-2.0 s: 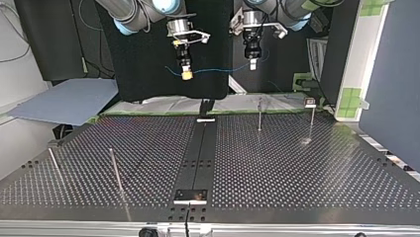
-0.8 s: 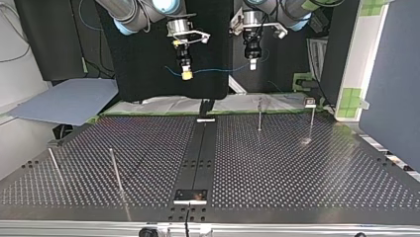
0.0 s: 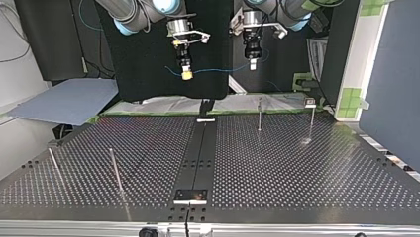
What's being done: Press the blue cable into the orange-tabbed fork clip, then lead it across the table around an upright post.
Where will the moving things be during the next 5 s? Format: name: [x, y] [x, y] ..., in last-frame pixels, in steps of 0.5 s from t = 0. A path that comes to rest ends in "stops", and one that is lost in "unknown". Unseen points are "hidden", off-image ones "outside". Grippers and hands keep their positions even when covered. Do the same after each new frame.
blue cable: [221, 71] [221, 71] [221, 71] [221, 71] [221, 71] [221, 70] [221, 67] [222, 65] [223, 68] [228, 76] [232, 85]
robot's left gripper: [253, 68] [253, 68] [253, 68] [253, 68] [253, 68] [253, 68] [253, 67] [253, 62] [252, 61] [257, 72] [264, 77]
robot's right gripper: [188, 75] [188, 75] [188, 75] [188, 75] [188, 75] [188, 73] [188, 69] [188, 69] [183, 81] [190, 91] [196, 97]

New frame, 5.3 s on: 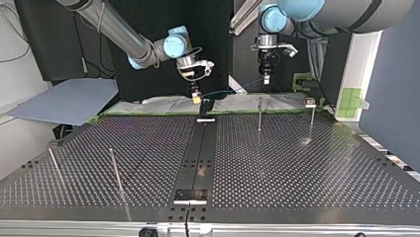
blue cable: [235, 90] [237, 93] [239, 95] [239, 95] [238, 97] [238, 100] [237, 102] [235, 103] stops
robot's left gripper: [266, 83] [271, 91] [271, 96] [272, 95] [271, 93] [272, 97] [270, 99] [270, 98] [270, 98] [270, 100] [270, 107]
robot's right gripper: [198, 99] [201, 99] [201, 93] [201, 98] [199, 102] [196, 106] [196, 108] [192, 109] [189, 111] [189, 112] [186, 113]

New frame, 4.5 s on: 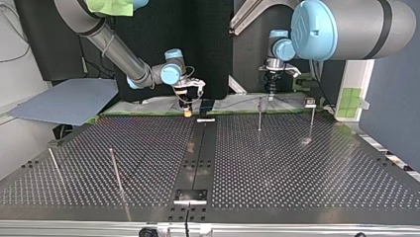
blue cable: [234, 103] [233, 102] [232, 101] [231, 103] [231, 105] [230, 107] [230, 110] [229, 112] stops
robot's left gripper: [270, 100] [270, 107] [270, 107] [271, 111] [274, 112] [278, 112] [278, 108] [271, 97] [268, 91] [266, 98] [264, 96]
robot's right gripper: [189, 112] [186, 113] [182, 116] [182, 121] [174, 124] stops

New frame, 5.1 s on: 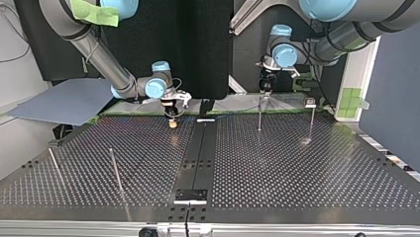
blue cable: [228, 113] [229, 113] [230, 113] [230, 113] [230, 113] [230, 113] [229, 114] [226, 115] [225, 116] [223, 119] [219, 128]
robot's left gripper: [264, 96] [261, 94] [251, 93] [244, 93] [245, 101] [246, 107] [246, 111] [246, 114] [248, 115] [247, 116] [246, 123]

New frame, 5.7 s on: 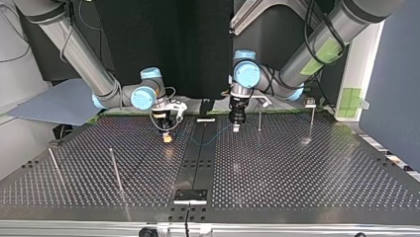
blue cable: [213, 140] [210, 152] [209, 159] [207, 168] [203, 175] [198, 180] [194, 185] [190, 188] [184, 184] [179, 181] [175, 178]
robot's left gripper: [235, 130] [233, 129] [230, 129] [228, 134] [227, 143] [221, 149] [213, 152] [204, 157] [198, 155] [190, 161] [190, 162]
robot's right gripper: [169, 137] [164, 148] [163, 154] [158, 163] [153, 171] [141, 178] [130, 178] [124, 178] [117, 179] [109, 181] [96, 183]

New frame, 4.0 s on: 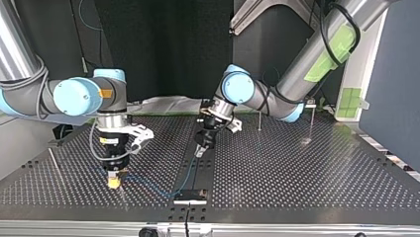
blue cable: [184, 184] [179, 181] [175, 178] [172, 171] [172, 166] [173, 163] [173, 162] [173, 162] [172, 162] [172, 162] [172, 158]
robot's left gripper: [198, 155] [190, 161] [190, 162] [192, 163] [197, 166] [198, 166] [198, 164] [198, 162] [201, 161] [210, 157] [214, 151]
robot's right gripper: [117, 179] [109, 181] [96, 183] [85, 178] [88, 169] [99, 163] [113, 156] [115, 155] [119, 152] stops

